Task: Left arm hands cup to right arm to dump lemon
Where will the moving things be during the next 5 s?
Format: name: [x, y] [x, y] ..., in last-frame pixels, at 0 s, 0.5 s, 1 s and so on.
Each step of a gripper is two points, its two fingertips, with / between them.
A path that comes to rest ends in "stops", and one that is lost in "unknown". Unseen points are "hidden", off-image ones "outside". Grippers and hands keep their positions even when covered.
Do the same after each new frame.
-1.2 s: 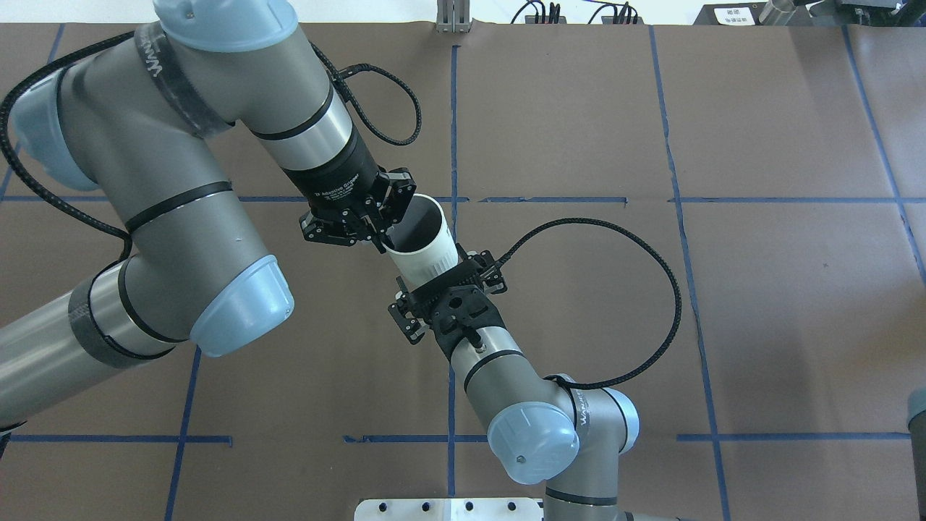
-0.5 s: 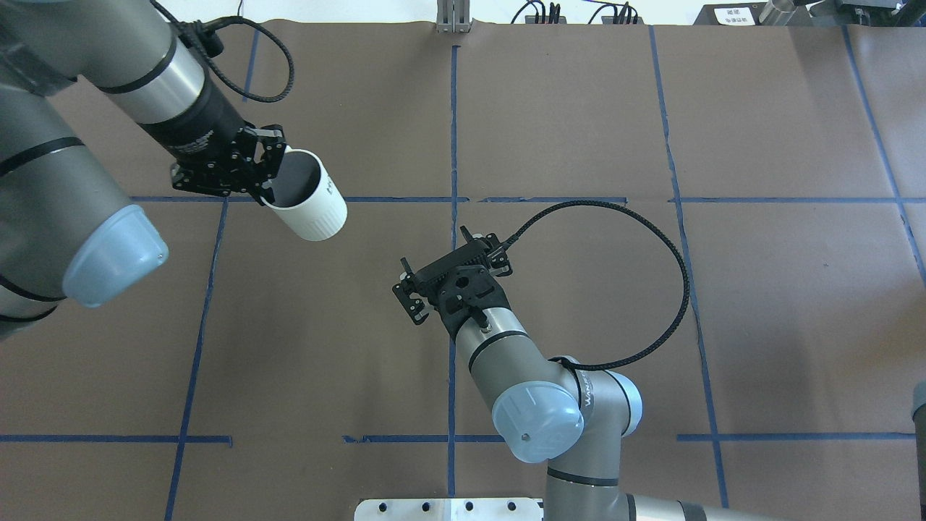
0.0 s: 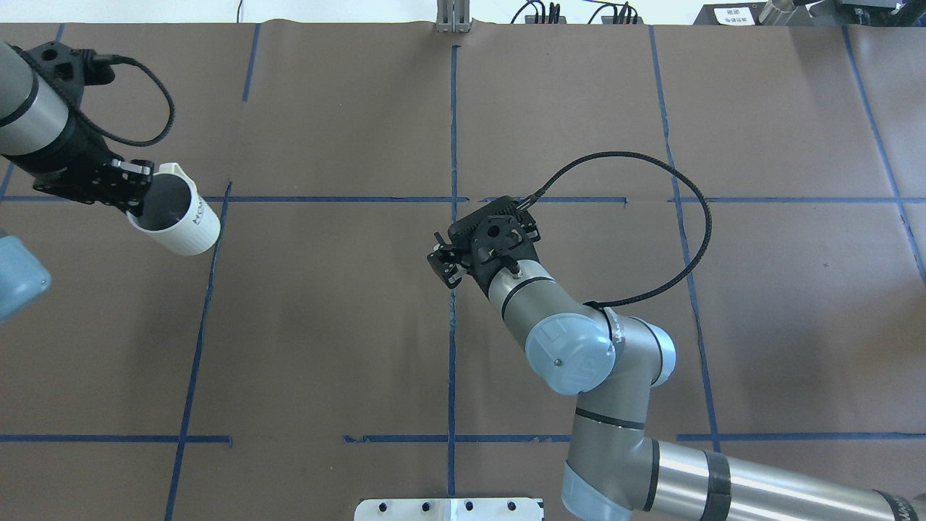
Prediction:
white mug with handle: [175, 213] [108, 236] [97, 239] [98, 248] [89, 263] [86, 267] stops
robot's left gripper: [128, 212]/[131, 212] [66, 232]/[69, 232] [58, 234]/[61, 234] [62, 240]/[64, 240] [52, 256]/[54, 256] [47, 259]/[52, 260] [2, 234]/[44, 240] outside outside outside outside
robot's right gripper: [445, 234]/[495, 206] [500, 192]/[548, 168] [595, 143]/[645, 125] [687, 118]/[734, 102] [710, 127]/[757, 110] [722, 138]/[769, 122] [764, 159]/[811, 139] [907, 178]/outside outside outside outside

